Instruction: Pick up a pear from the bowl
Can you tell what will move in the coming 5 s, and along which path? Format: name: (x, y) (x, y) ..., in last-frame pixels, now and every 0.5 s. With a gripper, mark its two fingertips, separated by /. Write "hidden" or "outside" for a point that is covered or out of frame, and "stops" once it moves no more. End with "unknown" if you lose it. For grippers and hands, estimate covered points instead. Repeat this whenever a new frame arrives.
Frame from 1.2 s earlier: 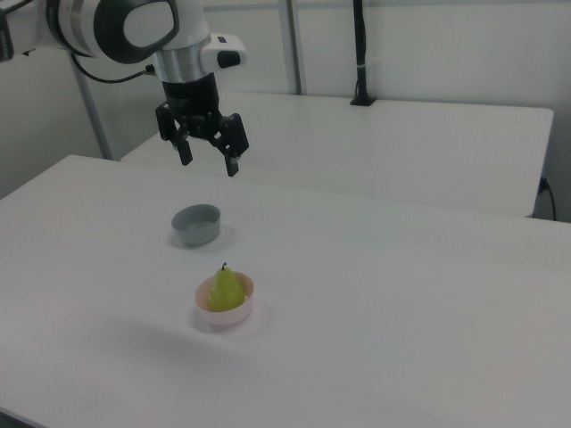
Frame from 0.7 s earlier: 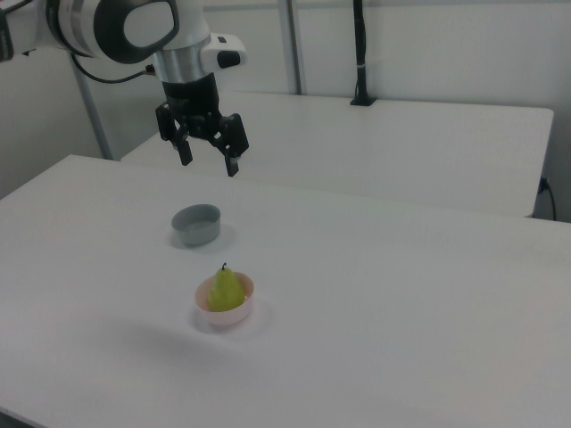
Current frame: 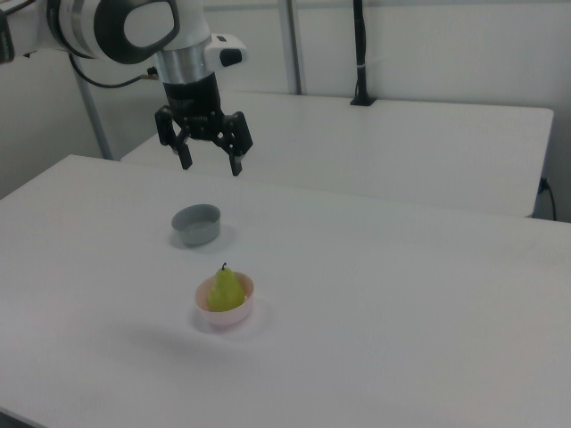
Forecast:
green pear: (226, 292) (226, 292) (226, 292) (226, 292) (226, 292) (226, 292) (225, 290) (223, 264) (220, 219) (216, 178) (263, 195)
gripper: (237, 173)/(191, 168) (229, 198)/(182, 199) (236, 239)/(190, 240) (242, 269)/(198, 269) (246, 284)/(204, 283) (241, 292)/(206, 292) (240, 292)/(211, 292) (241, 271)/(212, 272) (238, 218)/(207, 219) (233, 179)/(202, 178) (278, 195)/(244, 194)

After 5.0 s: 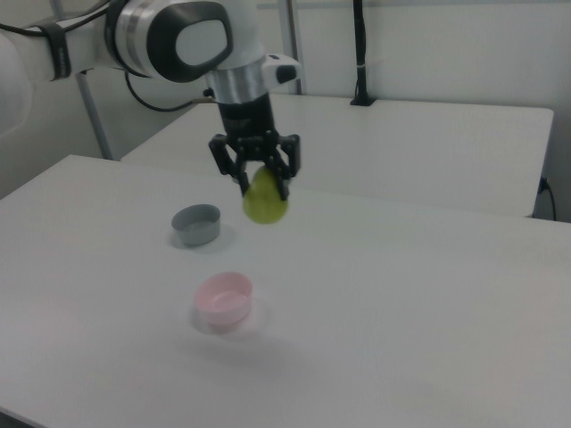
green pear: (265, 196) (307, 237) (350, 278) (371, 310) (375, 330) stops
gripper: (281, 196)/(247, 195) (346, 221)/(309, 220) (379, 282)/(344, 277) (392, 316)/(358, 310) (394, 331)/(361, 324) (400, 330)/(354, 320) (403, 311)/(356, 302) (374, 261)/(327, 249) (318, 216)/(279, 199) (257, 184)/(225, 165) (230, 170)/(193, 156)

